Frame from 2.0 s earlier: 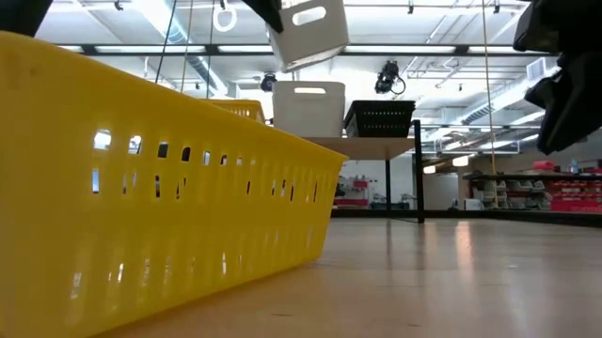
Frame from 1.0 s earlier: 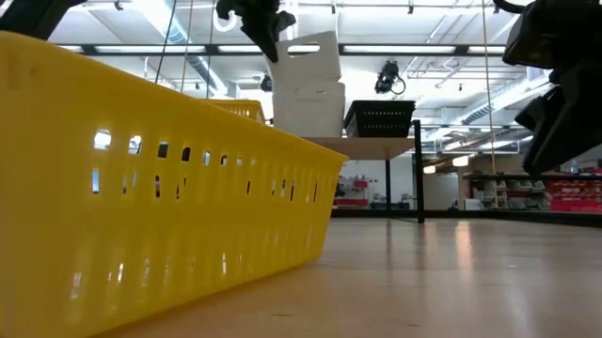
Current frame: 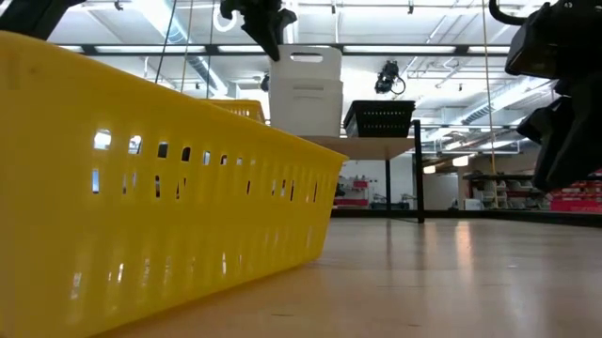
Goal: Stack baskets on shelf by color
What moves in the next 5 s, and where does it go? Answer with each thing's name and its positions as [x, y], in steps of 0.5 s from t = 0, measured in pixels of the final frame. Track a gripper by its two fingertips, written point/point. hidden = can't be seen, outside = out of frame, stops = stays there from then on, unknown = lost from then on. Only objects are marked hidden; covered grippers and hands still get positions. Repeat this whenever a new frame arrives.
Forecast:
white plastic basket: [306, 75] [305, 93] stops
yellow slotted basket: [150, 192] [150, 192] [150, 192] [150, 192] [150, 192] [150, 192] [150, 192] [181, 167] [218, 136] [254, 92] [272, 14]
robot's left gripper: [281, 61]/[277, 60] [281, 60]/[276, 59] [278, 47]/[273, 45] outside [215, 7]/outside [115, 6]/outside [60, 97]/outside [95, 121]/outside [95, 167]/[89, 167] [256, 50]/[256, 50] outside
robot's right gripper: [554, 177]/[539, 182] [555, 177]/[540, 182] [557, 180]/[541, 184] [562, 187]/[542, 189] [566, 193]/[543, 191] [561, 202]/[538, 198] [561, 205]/[538, 201] [568, 206]/[543, 203] [568, 206]/[543, 203] [574, 209]/[549, 205] [566, 208]/[542, 204]

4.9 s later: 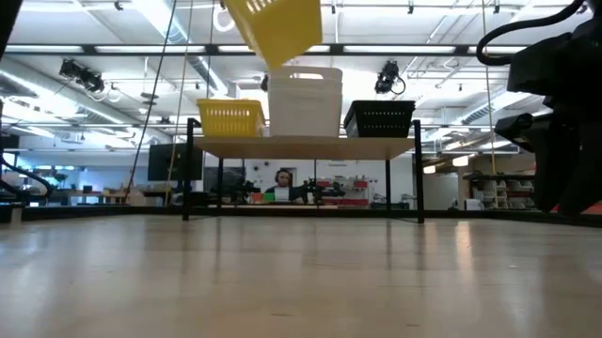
yellow slotted basket: [275, 15] [259, 11] [244, 23] [217, 56] [212, 70] [221, 84] [226, 87] [227, 102] [229, 114] stops
robot's left gripper: outside outside [250, 9]/[250, 9] [223, 45]/[223, 45] [194, 61]/[193, 61] [219, 75]/[219, 75] [224, 81]/[224, 81] [226, 83]/[225, 83] [244, 61]/[244, 60] [267, 18]/[267, 18] [209, 40]/[209, 40]
robot's right gripper: [566, 208]/[542, 204] [566, 208]/[543, 204] [569, 209]/[546, 206] [571, 209]/[548, 206] [558, 209]/[537, 206] [558, 209]/[537, 206] [557, 208]/[536, 205] [556, 208]/[536, 205] [532, 193]/[515, 191] [451, 70]/[447, 73] [462, 70]/[462, 70]

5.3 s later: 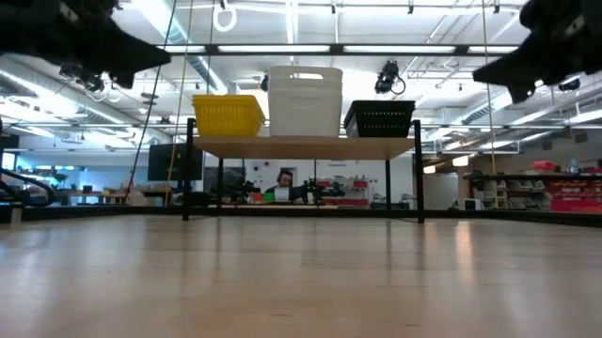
robot's left gripper: [173, 56]/[173, 56] [147, 83]/[147, 82] [143, 84]/[142, 84] [141, 60]/[141, 60] [139, 46]/[138, 45] [158, 81]/[157, 80] stops
robot's right gripper: [471, 69]/[471, 69] [476, 83]/[476, 83] [477, 85]/[476, 86] [479, 80]/[479, 81] [479, 61]/[479, 62] [470, 78]/[469, 78] stops

